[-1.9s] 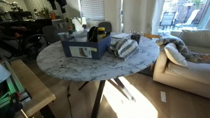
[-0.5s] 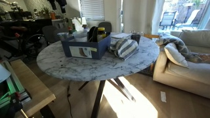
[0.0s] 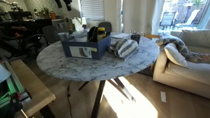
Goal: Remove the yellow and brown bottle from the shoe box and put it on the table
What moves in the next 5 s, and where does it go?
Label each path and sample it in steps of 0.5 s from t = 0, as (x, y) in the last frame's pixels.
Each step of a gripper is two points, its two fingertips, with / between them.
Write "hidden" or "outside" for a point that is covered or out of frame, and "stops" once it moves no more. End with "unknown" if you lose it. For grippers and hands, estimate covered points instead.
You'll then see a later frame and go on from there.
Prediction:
gripper: (70, 11)/(61, 8) (87, 16)/(79, 14) (104, 23)/(95, 23) (106, 25)/(98, 26) (104, 25)/(94, 25) (105, 21)/(94, 23) (105, 21)/(93, 23) (105, 21)/(93, 23) (105, 21)/(93, 23) (105, 21)/(93, 23) (107, 25)/(96, 27)

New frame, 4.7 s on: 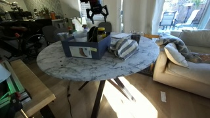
yellow and brown bottle: (102, 38) (102, 38) (102, 38) (102, 37) (103, 31) (106, 17) (111, 16) (123, 24) (124, 37) (134, 39) (140, 43)
black spool: (93, 35) (93, 35) (93, 35) (94, 35) (95, 36) (100, 40) stops
gripper: (105, 22)/(94, 24) (107, 27)/(97, 29) (107, 28)/(97, 29) (106, 29)/(99, 30) (106, 24)/(99, 25) (110, 4)/(102, 6) (114, 2)/(105, 6) (128, 7)/(118, 11) (130, 21)/(121, 23) (141, 21)/(131, 24) (145, 29)/(136, 31)

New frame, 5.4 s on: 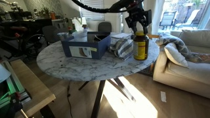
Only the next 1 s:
gripper: (146, 34)/(137, 35) (150, 27)/(136, 28) outside/(127, 5)

